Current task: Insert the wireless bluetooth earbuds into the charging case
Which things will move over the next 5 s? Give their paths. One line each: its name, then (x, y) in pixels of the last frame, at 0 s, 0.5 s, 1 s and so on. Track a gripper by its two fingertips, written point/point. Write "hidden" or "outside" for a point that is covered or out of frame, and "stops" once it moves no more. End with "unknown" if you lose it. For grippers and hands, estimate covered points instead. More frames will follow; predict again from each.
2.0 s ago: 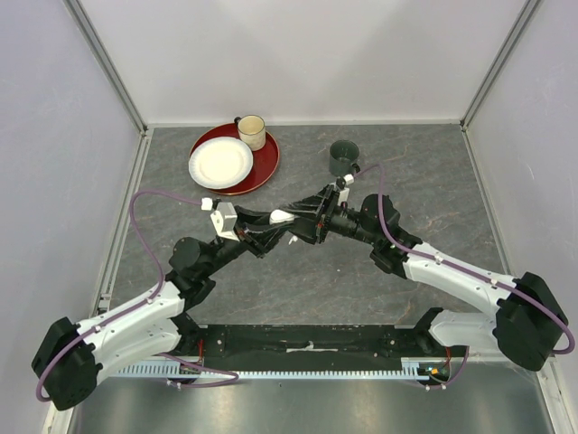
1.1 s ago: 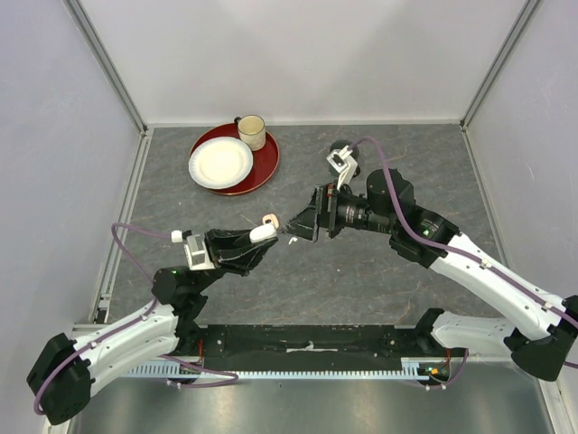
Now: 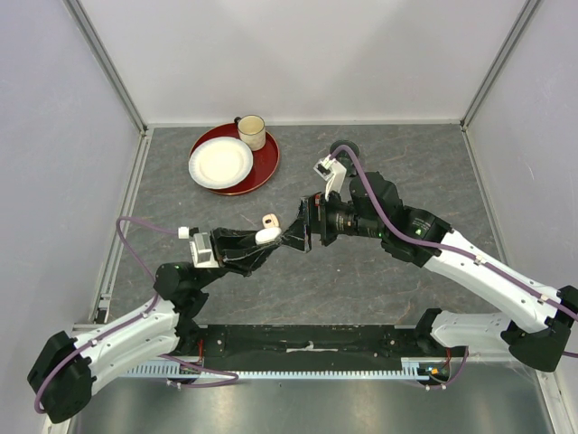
white charging case: (268, 236) (270, 239) (266, 237) (258, 241) stops
white earbud: hidden hidden (330, 225) (330, 225) (330, 225) (330, 225) (331, 226) (332, 228) (337, 239) stops
robot's left gripper: (279, 233)/(282, 240) (281, 240)/(283, 248) (277, 238)/(280, 245) (270, 243)/(272, 250) stops
robot's right gripper: (278, 237)/(299, 226) (275, 228)/(295, 219) (284, 213)/(302, 202) (317, 205)/(337, 199) (326, 224)/(340, 217) (324, 226)/(336, 219) (325, 226)/(334, 221) (328, 225)/(333, 224) (336, 235)/(341, 236) (332, 237)/(345, 237) (334, 240)/(346, 236)

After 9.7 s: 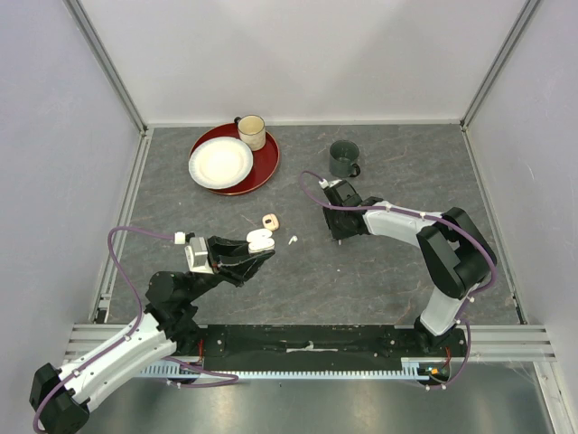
white earbud: (339, 240) (339, 240) (339, 240) (339, 240) (339, 240) (339, 240) (339, 240) (338, 241) hidden hidden (294, 214)
robot's right gripper: (334, 237)/(342, 234) (333, 237)/(341, 235) (333, 237)/(341, 234) (333, 237)/(341, 234) (332, 237)/(341, 234) (331, 238)/(340, 235) (332, 238)/(340, 235) (333, 238)/(339, 236) (336, 235)/(340, 234) (323, 198)/(328, 196) (290, 214)/(295, 211)

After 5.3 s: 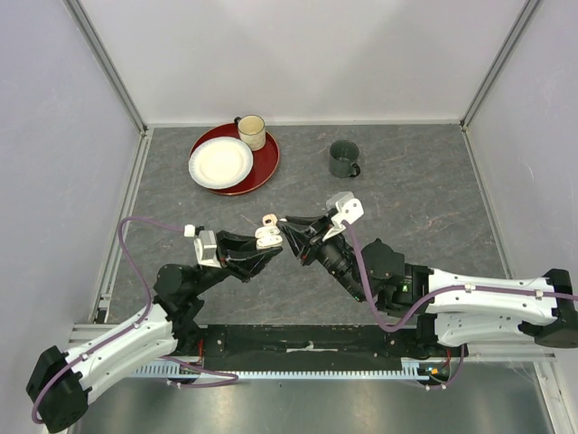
white charging case: (268, 237) (267, 238) (266, 239) (266, 240) (267, 241) (268, 241) (267, 240) (266, 239) (261, 234) (255, 235) (250, 239)
white earbud: (283, 220) (273, 230) (269, 236) (270, 237) (272, 237) (272, 239) (272, 241) (271, 241) (267, 236) (262, 238) (257, 241)
robot's left gripper: (279, 239)/(281, 246) (278, 240)/(281, 247) (277, 240)/(279, 247) (278, 242)/(280, 249) (278, 242)/(280, 249) (278, 242)/(281, 249) (279, 242)/(281, 249) (276, 239)/(279, 246) (272, 235)/(275, 241) (267, 234)/(270, 242) (262, 237)/(265, 245)
robot's right gripper: (279, 220)/(284, 217) (270, 228)/(274, 224) (268, 233)/(272, 229) (270, 233)/(274, 229) (273, 232)/(277, 228) (271, 236)/(276, 231) (271, 238)/(275, 233) (270, 240)/(275, 235) (256, 252)/(282, 230) (311, 199)/(346, 190) (323, 183)/(354, 189)

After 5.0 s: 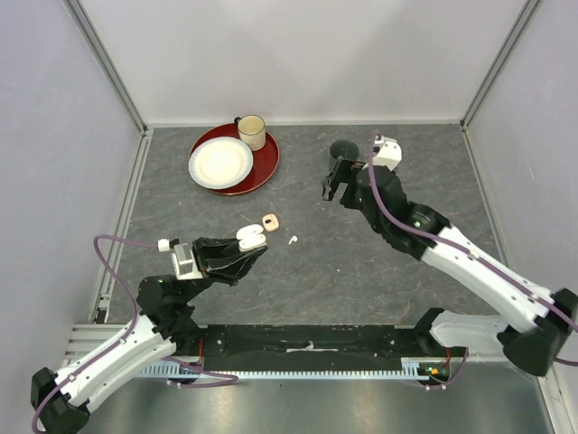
white charging case: (251, 238) (238, 246) (235, 248) (231, 245) (232, 245) (233, 245) (234, 244) (236, 243) (237, 243) stops
white earbud: (258, 241) (245, 249) (242, 250) (239, 248) (239, 248) (240, 248) (241, 247) (243, 246) (245, 245) stops
white earbud: (293, 240) (293, 240) (293, 240) (293, 240) (293, 240) (295, 240) (301, 243) (314, 248) (320, 252) (323, 255) (325, 257)
robot's left gripper: (263, 237)/(266, 244) (250, 244)/(253, 251) (247, 245)/(250, 252) (243, 243)/(247, 250) (244, 243)/(248, 250) (244, 243)/(248, 250) (245, 242)/(249, 249) (247, 242)/(251, 249) (252, 240)/(255, 247) stops
robot's right gripper: (324, 180)/(356, 185) (311, 208)/(337, 218) (291, 227)/(312, 241) (289, 232)/(303, 245) (292, 235)/(302, 245) (294, 234)/(301, 242) (296, 237)/(299, 240) (316, 243)/(319, 245) (328, 252)/(331, 253) stops

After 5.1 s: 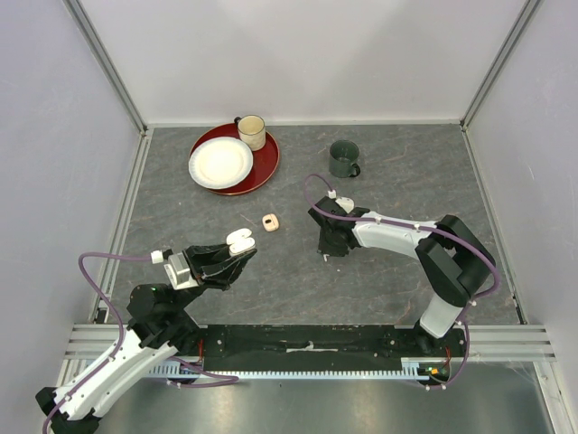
white charging case: (240, 241) (240, 241) (240, 241) (240, 241) (246, 238) (256, 231) (259, 229) (262, 231) stops
white earbud: (247, 244) (247, 244) (247, 244) (247, 244) (253, 241) (263, 234) (266, 232) hidden hidden hidden hidden
white earbud: (325, 257) (325, 257) (325, 257) (324, 256) (326, 234) (326, 196) (296, 208) (265, 231) (260, 233) stops
robot's left gripper: (251, 240)/(255, 247) (251, 240)/(255, 247) (251, 240)/(255, 247) (252, 240)/(255, 247) (255, 237)/(259, 244) (266, 231)/(270, 238) (270, 229)/(273, 235) (273, 232)/(277, 238) stops
robot's right gripper: (324, 251)/(331, 253) (324, 251)/(330, 252) (324, 250)/(331, 252) (327, 251)/(329, 251) (325, 221)/(327, 221) (332, 188)/(333, 188) (301, 199)/(303, 198) (266, 227)/(268, 225) (262, 228)/(263, 226) stops

